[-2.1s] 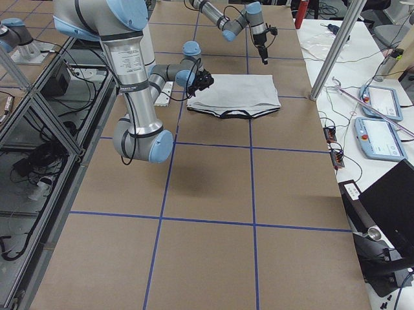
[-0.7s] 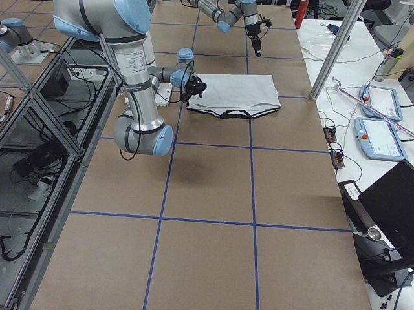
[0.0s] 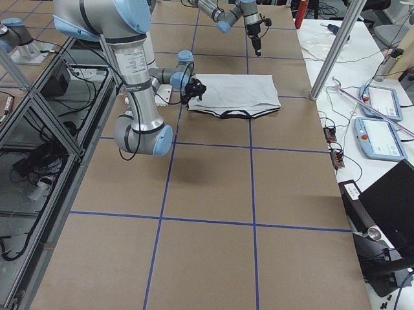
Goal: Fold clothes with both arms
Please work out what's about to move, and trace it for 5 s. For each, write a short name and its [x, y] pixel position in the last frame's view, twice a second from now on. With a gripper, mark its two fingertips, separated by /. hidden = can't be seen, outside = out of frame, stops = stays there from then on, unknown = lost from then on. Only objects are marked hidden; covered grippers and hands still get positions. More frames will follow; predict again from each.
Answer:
robot's left gripper: [257, 55]/[259, 57] [257, 55]/[259, 57] [257, 55]/[259, 57] [253, 54]/[255, 55] [229, 58]/[232, 58] [205, 69]/[209, 70] [192, 75]/[195, 77] [189, 73]/[192, 76] [187, 73]/[189, 76] stops
robot's right gripper: [200, 101]/[188, 108] [198, 104]/[191, 108] [195, 104]/[194, 105] [196, 101]/[195, 101] [193, 99]/[192, 99] [190, 99]/[189, 100] stops

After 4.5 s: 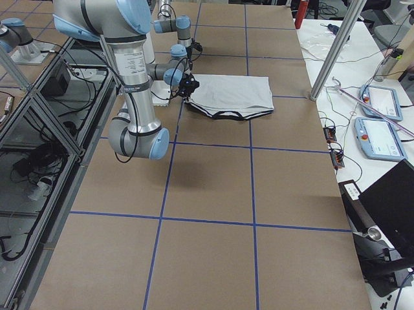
grey T-shirt with black trim: [230, 96] [229, 95] [228, 95] [228, 95] [229, 95] [230, 95] [233, 95] [236, 96] stops
robot's left gripper: [187, 74]/[189, 76] [187, 75]/[188, 77] [188, 74]/[188, 74] [183, 63]/[183, 63] [199, 51]/[199, 51] [221, 52]/[221, 52] [236, 59]/[236, 59] [248, 64]/[248, 64] [265, 60]/[267, 62] [267, 56]/[268, 59] [264, 42]/[263, 44]
robot's right gripper: [189, 99]/[188, 100] [189, 100]/[188, 100] [189, 99]/[188, 100] [182, 95]/[181, 96] [193, 86]/[192, 87] [213, 85]/[212, 85] [233, 87]/[232, 88] [246, 93]/[245, 94] [271, 98]/[261, 106] [279, 109]/[270, 120] [281, 129]/[275, 144]

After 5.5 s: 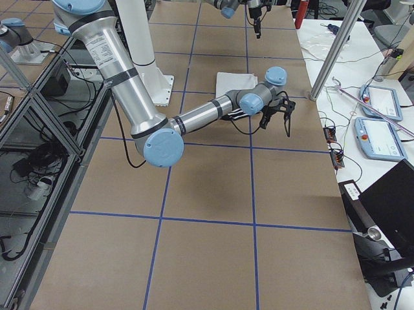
robot's left gripper: [259, 37]/[259, 39] [257, 35]/[257, 37] [257, 35]/[256, 37] [257, 35]/[257, 37] [256, 28]/[255, 31] [253, 16]/[252, 19] [253, 5]/[251, 8] outside outside stops
robot's right gripper: [269, 120]/[264, 130] [247, 103]/[247, 103] [249, 97]/[249, 97] [256, 103]/[256, 103] [270, 108]/[270, 108] [269, 129]/[269, 129] [247, 157]/[247, 157] [226, 188]/[226, 188] [221, 185]/[221, 198] [221, 180]/[220, 201] [222, 183]/[221, 204]

